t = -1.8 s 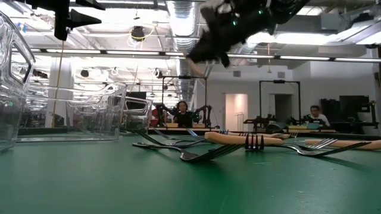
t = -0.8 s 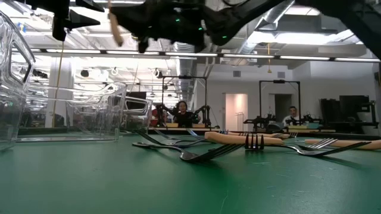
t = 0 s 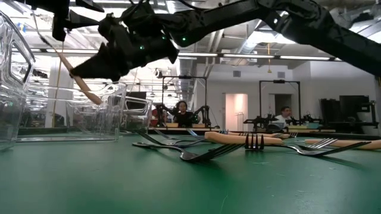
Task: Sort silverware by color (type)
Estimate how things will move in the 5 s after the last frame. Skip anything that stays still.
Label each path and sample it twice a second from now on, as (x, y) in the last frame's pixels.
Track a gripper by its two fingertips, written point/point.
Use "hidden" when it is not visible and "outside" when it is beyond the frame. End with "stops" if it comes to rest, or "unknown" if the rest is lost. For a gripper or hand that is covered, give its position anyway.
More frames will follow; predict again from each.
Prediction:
fork with beige handle: (64, 61) (67, 80) (68, 88) (68, 88) (64, 134) stops
robot's right gripper: (72, 71)/(72, 72) (77, 93)/(77, 92) (74, 93)/(74, 92) (74, 93)/(74, 91) (74, 94)/(75, 91) (99, 44)/(101, 45) (180, 50)/(181, 53) (230, 73)/(233, 75) (250, 115)/(253, 116) (243, 131)/(251, 132) (249, 146)/(254, 145)

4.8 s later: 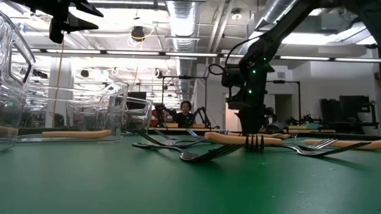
fork with beige handle: (250, 134) (251, 134) (238, 131) (194, 73) (156, 36) (106, 14) (69, 35) (61, 61) (61, 76) (58, 90) (60, 90)
fork with beige handle: (261, 135) (261, 135) (253, 133) (247, 130) stops
robot's right gripper: (246, 144)/(254, 144) (252, 145)/(253, 145) (235, 134)/(236, 134) (194, 79)/(195, 80) (153, 23)/(153, 25) (104, 2)/(104, 4) (62, 20)/(62, 22) (64, 69)/(65, 70) (65, 78)/(66, 78) (59, 94)/(60, 94) (60, 93)/(61, 92)

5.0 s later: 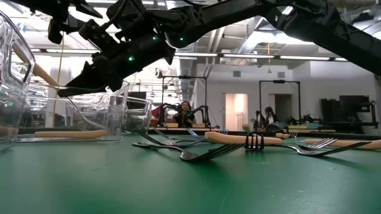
fork with beige handle: (60, 90) (60, 90) (46, 126) (43, 133) stops
fork with beige handle: (245, 130) (245, 130) (245, 130) (245, 130) (245, 130) (245, 130) (245, 130) (248, 130) (251, 130) (245, 124) (210, 103)
robot's right gripper: (60, 93)/(61, 92) (62, 95)/(64, 94) (65, 77)/(69, 77) (157, 38)/(162, 39) (229, 76)/(236, 74) (238, 111)/(248, 110) (238, 126)/(249, 127) (243, 135)/(254, 136) (247, 139)/(252, 140) (243, 133)/(247, 133) (196, 109)/(200, 112)

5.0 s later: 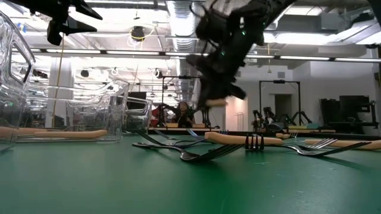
fork with beige handle: (210, 103) (164, 44) (135, 14) (103, 27) (70, 49) (62, 74) (65, 87) (64, 93) (64, 108) (65, 128) (68, 128)
robot's right gripper: (196, 109)/(200, 112) (151, 45)/(153, 48) (126, 6)/(127, 9) outside (56, 51)/(57, 54) (60, 88)/(61, 89) (63, 96)/(64, 96) (65, 97)/(67, 96) (66, 97)/(69, 95) (77, 67)/(83, 67) (159, 38)/(164, 38)

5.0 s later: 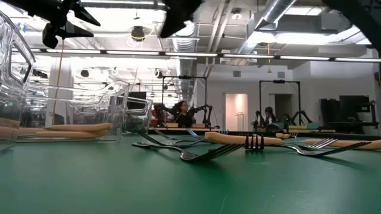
robot's right gripper: (159, 38)/(164, 38) (224, 44)/(231, 45) (289, 63)/(295, 62) (343, 89)/(352, 88) (366, 105)/(376, 102) (317, 106)/(330, 108) (264, 113)/(274, 118) (224, 111)/(229, 114) (223, 124)/(226, 126) (217, 120)/(215, 121) (213, 126)/(206, 126)

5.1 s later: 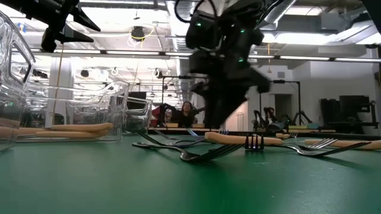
dark metal fork: (211, 142) (211, 142) (213, 141) (215, 140) (211, 121) (169, 78) hidden hidden hidden hidden hidden
dark metal fork: (254, 143) (253, 143) (250, 143) (247, 143) stops
robot's left gripper: (94, 41)/(100, 32) (94, 41)/(100, 32) (94, 41)/(100, 32) (94, 41)/(100, 32) (94, 41)/(100, 32) (94, 41)/(100, 32) (95, 45)/(100, 36) (92, 53)/(98, 43) (89, 57)/(96, 47) (87, 60)/(94, 51) (87, 60)/(93, 51)
robot's right gripper: (214, 133)/(206, 131) (219, 145)/(211, 144) (216, 145)/(212, 144) (215, 143)/(215, 143) (222, 127)/(222, 127) (168, 80)/(168, 81) (132, 22)/(133, 22) outside outside outside outside

